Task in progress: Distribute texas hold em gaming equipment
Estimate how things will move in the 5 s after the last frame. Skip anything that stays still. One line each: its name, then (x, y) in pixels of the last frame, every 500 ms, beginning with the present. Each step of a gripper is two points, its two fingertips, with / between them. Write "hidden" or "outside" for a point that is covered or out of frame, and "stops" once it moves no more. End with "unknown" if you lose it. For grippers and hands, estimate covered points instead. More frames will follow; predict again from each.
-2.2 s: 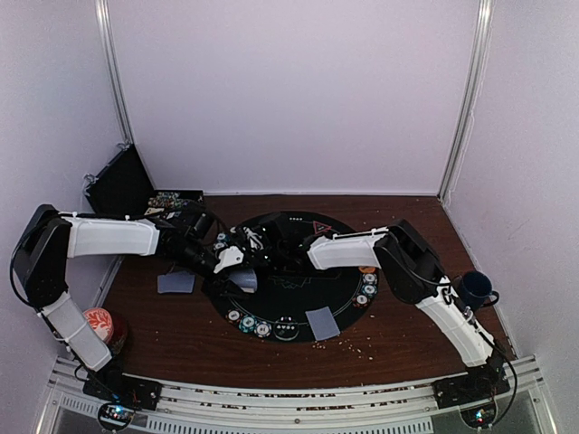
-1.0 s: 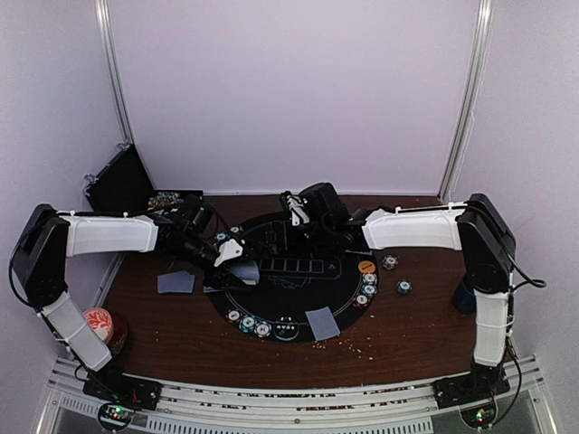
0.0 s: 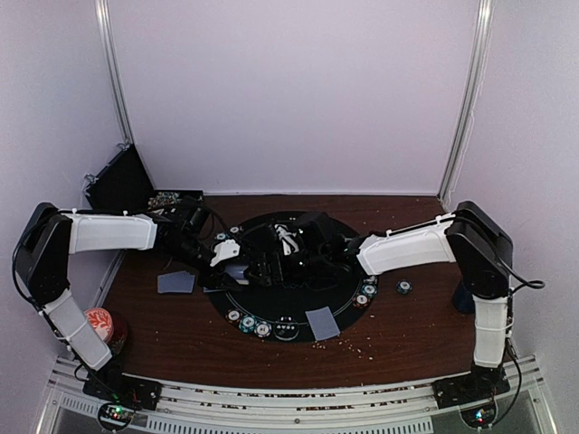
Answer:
blue-backed playing card: (233, 271) (233, 271) (233, 271) (239, 270) (252, 268) (274, 264) (277, 265) (277, 264) (275, 265) (270, 267) (272, 270)
right gripper: (244, 277)/(242, 265) (239, 275)/(238, 267) (238, 274)/(237, 268) (245, 271)/(245, 267) (260, 267)/(260, 263) (270, 263)/(270, 259) (273, 263)/(273, 259) (273, 262)/(273, 258) (273, 262)/(273, 258) (273, 265)/(273, 262) (278, 269)/(278, 266)

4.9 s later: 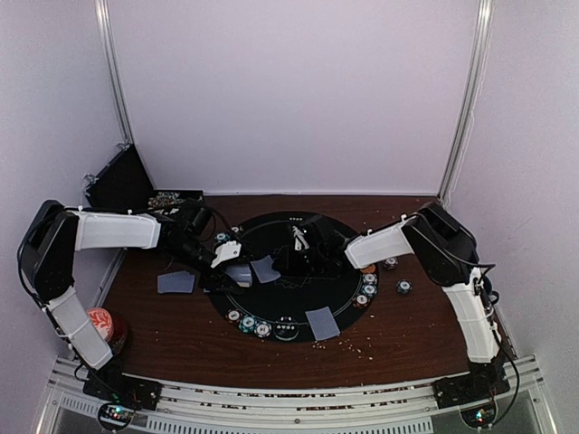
blue-backed playing card: (266, 269) (293, 263) (327, 244) (351, 234) (358, 241) (361, 245) stops
right gripper: (272, 269)/(272, 265) (300, 260)/(300, 257) (333, 239)/(331, 236) (356, 227)/(354, 224) (362, 234)/(360, 232) (366, 240)/(363, 237) (369, 236)/(361, 232) (353, 223)/(345, 209) (317, 239)/(311, 223) (274, 266)/(271, 251) (253, 275)/(252, 262)

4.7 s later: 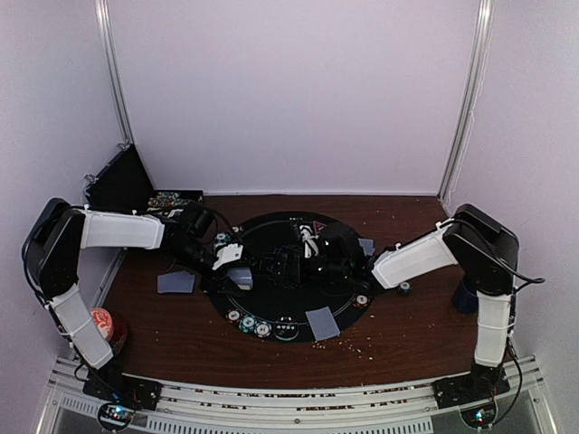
blue-backed playing card: (236, 277) (236, 276) (236, 276) (237, 274) (237, 272) (239, 273) (242, 275) (244, 276) (244, 277) (251, 278) (282, 279)
right gripper: (261, 273)/(260, 259) (249, 276)/(248, 264) (238, 278)/(237, 269) (239, 276)/(239, 270) (241, 274)/(241, 270) (245, 275)/(245, 271) (249, 276)/(249, 272) (250, 274)/(250, 270) (251, 273)/(251, 270) (260, 277)/(260, 273) (294, 278)/(294, 275)

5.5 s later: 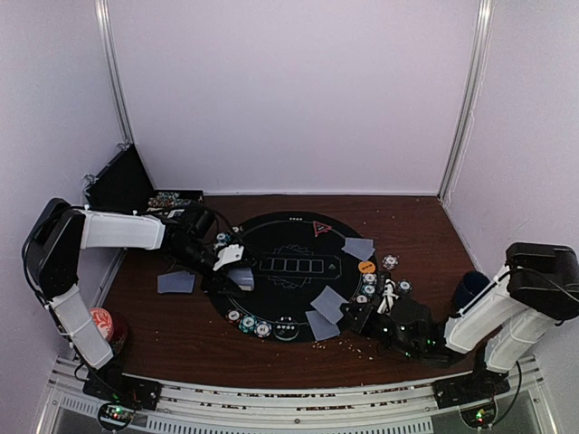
blue-backed playing card: (330, 305) (330, 308) (324, 310) (319, 318) stops
right gripper: (341, 309)/(341, 306) (340, 315)/(340, 312) (333, 317)/(333, 314) (330, 324)/(330, 321) (332, 330)/(331, 318) (319, 324)/(317, 308) (299, 314)/(297, 298) (274, 299)/(273, 288) (249, 285)/(248, 278) (246, 281)/(245, 275) (250, 280)/(250, 275)

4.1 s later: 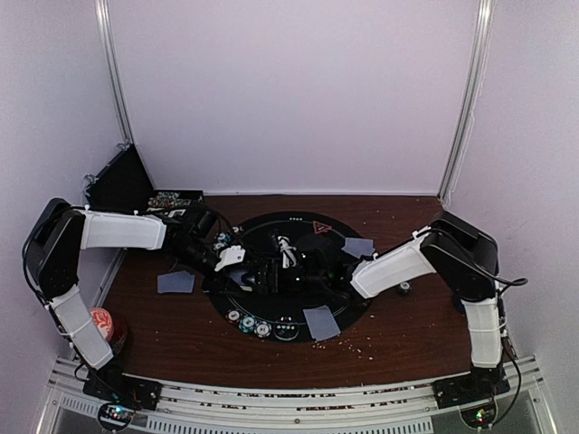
deck of blue-backed cards: (239, 279) (239, 279) (239, 279) (240, 279) (240, 280) (239, 280) (226, 264) (215, 250) stops
blue-backed playing card: (239, 278) (242, 277) (245, 277) (248, 277) (276, 257) (294, 240) hidden hidden hidden hidden hidden
blue-backed playing card: hidden hidden hidden hidden (240, 278) (239, 278) (226, 262) (215, 248) stops
left gripper: (246, 295)/(241, 273) (246, 295)/(241, 273) (246, 295)/(241, 273) (246, 295)/(241, 273) (247, 296)/(241, 274) (246, 295)/(241, 273) (233, 279)/(228, 257) (222, 265)/(218, 244) stops
right gripper: (242, 281)/(242, 275) (247, 280)/(246, 275) (251, 279)/(251, 275) (256, 279)/(256, 275) (284, 259)/(284, 255) (297, 243)/(297, 239) (280, 242)/(279, 239) (255, 250)/(253, 247) (244, 258)/(242, 255) (242, 261)/(240, 258) (241, 261)/(239, 258)

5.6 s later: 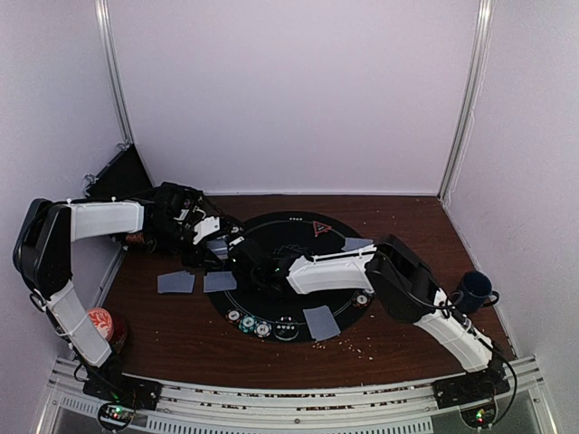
deck of blue-backed cards: (214, 248) (214, 248) (214, 248) (214, 248) (219, 256) (224, 264) (224, 268) stops
blue-backed playing card: (214, 246) (214, 246) (214, 246) (214, 246) (219, 254) (224, 263) (224, 266) (225, 268) (227, 267) (234, 267) (245, 268)
left gripper: (222, 263)/(217, 241) (222, 263)/(217, 241) (222, 263)/(217, 241) (222, 263)/(217, 241) (227, 271)/(222, 250) (232, 280)/(226, 258) (232, 283)/(226, 262) stops
right gripper: (242, 262)/(238, 257) (246, 262)/(238, 254) (245, 263)/(238, 251) (244, 263)/(239, 248) (242, 266)/(242, 248) (240, 269)/(245, 249) (232, 270)/(235, 255) (227, 270)/(227, 261) (232, 268)/(232, 264) (242, 268)/(242, 265) (254, 267)/(254, 263)

